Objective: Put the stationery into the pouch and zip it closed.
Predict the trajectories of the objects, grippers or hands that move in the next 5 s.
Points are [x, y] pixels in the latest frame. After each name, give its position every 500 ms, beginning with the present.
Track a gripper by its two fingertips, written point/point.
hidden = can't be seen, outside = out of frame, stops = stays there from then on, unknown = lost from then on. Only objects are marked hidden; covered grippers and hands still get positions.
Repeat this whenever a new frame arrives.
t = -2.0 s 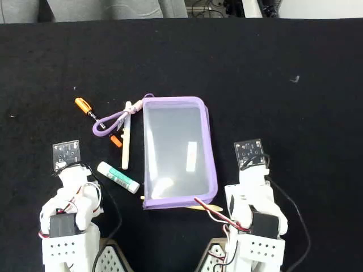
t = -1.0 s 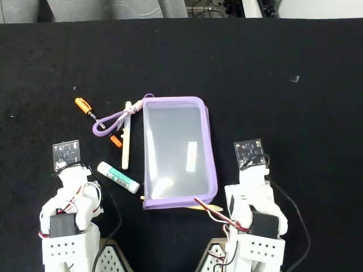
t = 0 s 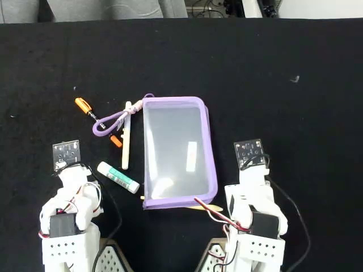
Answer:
translucent purple zipper pouch: [179, 152] [179, 152] [179, 152] [179, 152] [179, 152] [179, 152] [179, 152] [179, 152] [179, 152] [180, 153] [186, 157]
right gripper: [243, 162]/[247, 162] [243, 162]/[247, 162] [243, 162]/[247, 162] [243, 162]/[247, 162] [243, 161]/[248, 161] [239, 157]/[245, 156] [216, 140]/[226, 135] [179, 119]/[194, 110] [153, 115]/[168, 104] [134, 112]/[149, 99] [135, 116]/[147, 101]

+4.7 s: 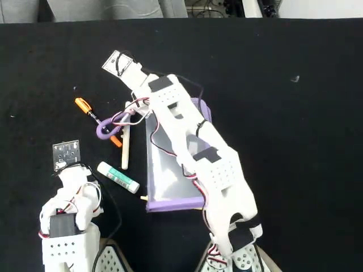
translucent purple zipper pouch: [181, 154] [189, 159] [190, 156] [222, 146] [239, 147] [239, 147] [243, 148] [246, 148] [247, 148] [239, 139] [225, 126]
right gripper: [134, 112]/[149, 100] [135, 118]/[146, 102] [127, 126]/[135, 110] [147, 123]/[153, 111] [165, 122]/[172, 109] [154, 122]/[169, 113] [148, 123]/[168, 119] [153, 124]/[171, 121] [158, 123]/[169, 121] [159, 113]/[165, 112] [154, 99]/[160, 97]

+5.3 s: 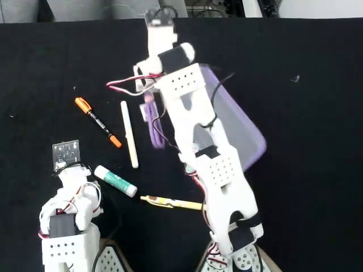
translucent purple zipper pouch: [217, 117] [201, 103] [203, 97] [200, 110] [197, 123] [194, 136] [192, 128] [191, 121] [176, 97] [161, 74] [173, 74]
right gripper: [152, 90]/[157, 88] [159, 67]/[164, 65] [171, 59]/[175, 57] [172, 81]/[177, 79] [174, 104]/[178, 100] [176, 126]/[180, 122] [170, 108]/[174, 104] [164, 90]/[168, 87] [169, 60]/[173, 57] [187, 28]/[191, 26] [216, 20]/[220, 18]

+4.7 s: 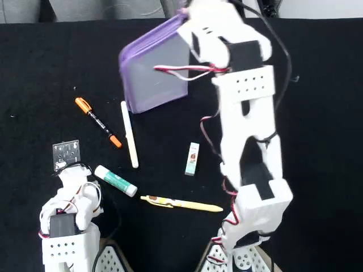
translucent purple zipper pouch: [157, 68] [183, 78] [214, 82] [249, 67] [222, 88] [205, 108] [204, 117] [201, 108] [200, 107] [202, 112] [203, 115]
left gripper: [74, 165]/[78, 165] [74, 165]/[78, 165] [74, 165]/[78, 165] [74, 165]/[78, 165] [74, 165]/[78, 165] [74, 165]/[78, 165] [74, 165]/[78, 165] [74, 165]/[79, 165] [82, 165]/[86, 165] [107, 165]/[111, 167] [120, 165]/[123, 167]
right gripper: [196, 17]/[200, 15] [229, 23]/[234, 20] [259, 24]/[263, 22] [258, 20]/[262, 18] [212, 59]/[217, 56] [194, 105]/[198, 102] [194, 131]/[198, 127] [193, 127]/[197, 124] [188, 129]/[192, 126] [173, 140]/[176, 136] [176, 145]/[179, 141]

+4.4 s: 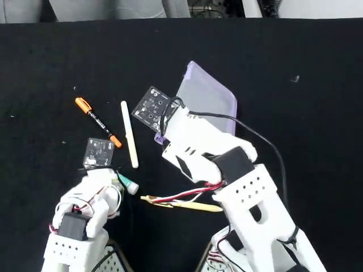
translucent purple zipper pouch: [201, 111] [203, 114] [204, 117] [205, 119] [196, 128] [195, 131] [196, 131] [196, 131] [199, 126] [201, 120] [201, 120]
left gripper: [105, 165]/[109, 167] [117, 165]/[121, 167] [129, 165]/[133, 167] [136, 155]/[140, 157] [138, 152]/[142, 154] [138, 157]/[157, 172] [131, 156]/[159, 175] [131, 158]/[158, 173] [136, 154]/[159, 166] [141, 148]/[161, 159] [157, 156]/[159, 159]
right gripper: [172, 139]/[175, 135] [175, 144]/[179, 140] [179, 149]/[182, 145] [180, 151]/[183, 147] [171, 165]/[173, 160] [174, 164]/[176, 160] stops

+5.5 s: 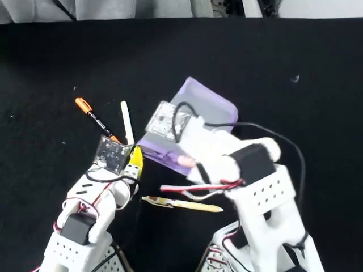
translucent purple zipper pouch: [190, 125] [180, 123] [182, 118] [185, 119] [184, 120] [188, 121] [187, 120] [191, 119] [196, 117] stops
left gripper: [135, 144]/[138, 146] [132, 142]/[134, 144] [132, 141]/[134, 144] [132, 141]/[135, 144] [134, 142]/[137, 144] [139, 144]/[158, 153] [139, 141]/[164, 152] [137, 136]/[162, 145] [135, 130]/[161, 139] [137, 128]/[162, 139] [140, 127]/[164, 138]
right gripper: [198, 164]/[200, 160] [232, 151]/[235, 147] [248, 149]/[251, 145] [250, 149]/[253, 145] [245, 148]/[249, 144] [244, 147]/[248, 143] [245, 146]/[248, 142] [243, 143]/[251, 135] [239, 139]/[255, 126] stops

